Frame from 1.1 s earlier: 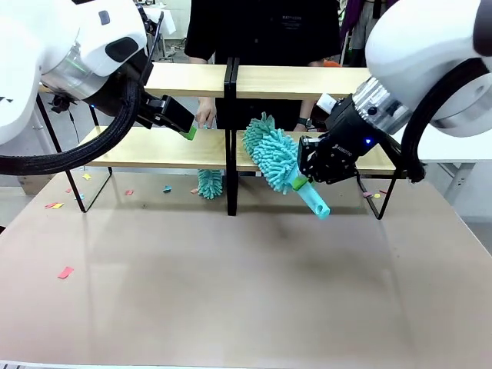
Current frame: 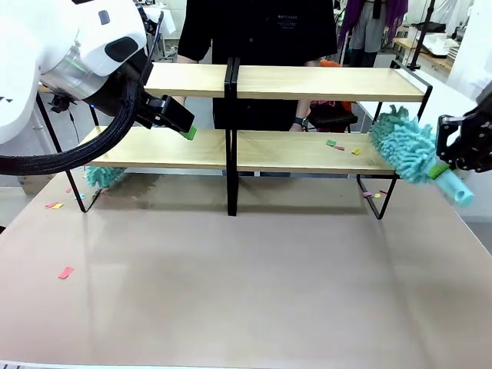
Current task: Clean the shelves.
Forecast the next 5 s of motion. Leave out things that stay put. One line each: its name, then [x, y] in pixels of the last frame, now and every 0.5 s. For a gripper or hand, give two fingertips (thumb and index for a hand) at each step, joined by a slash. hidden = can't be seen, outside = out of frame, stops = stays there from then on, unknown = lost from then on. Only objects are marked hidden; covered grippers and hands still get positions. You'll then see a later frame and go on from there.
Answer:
teal microfiber duster: [416, 153] [368, 156] [338, 158] [382, 157] [392, 164] [381, 177] [410, 192] [453, 208] [450, 211] [449, 213] [438, 218]
teal microfiber duster: [121, 160] hidden hidden [204, 158] [204, 157] [203, 156] [211, 156] [221, 158] stops
hand on the left: [172, 129]/[164, 134] [194, 129]/[186, 135] [210, 130]/[203, 137] [203, 137]/[196, 143] [200, 140]/[193, 146] [199, 140]/[192, 146] [208, 141]/[201, 147] [220, 142]/[214, 149] stops
hand on the right: [288, 142]/[293, 151] [290, 136]/[295, 145] [291, 133]/[296, 141] [286, 141]/[291, 149] outside outside outside [304, 146]/[308, 154] outside outside outside
robot's left gripper: [188, 134]/[150, 123] [188, 134]/[150, 123] [188, 134]/[150, 123] [188, 134]/[150, 123] [188, 134]/[150, 123] [188, 134]/[150, 123] [188, 134]/[150, 123] [188, 134]/[150, 123] [188, 134]/[150, 123] [188, 134]/[150, 123] [196, 134]/[161, 125]
robot's right gripper: [432, 178]/[426, 175] [389, 184]/[384, 181] [343, 183]/[338, 181] [385, 180]/[379, 179] [396, 168]/[389, 167] [368, 184]/[363, 182] outside outside outside outside outside

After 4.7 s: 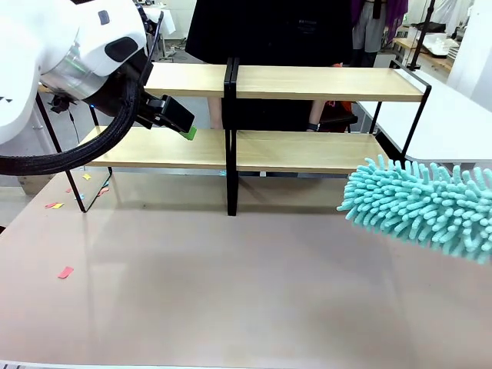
teal microfiber duster: [449, 213] [430, 221] [417, 238] [405, 258] [393, 278] [391, 280] [388, 283] stops
robot's left gripper: [188, 134]/[150, 123] [194, 128]/[171, 128] [59, 151]/[80, 177] [31, 223]/[54, 245] [26, 201]/[49, 224] stops
robot's right gripper: outside outside outside outside [489, 274]/[490, 260] [472, 258]/[468, 248] [473, 226]/[464, 209] outside outside outside outside

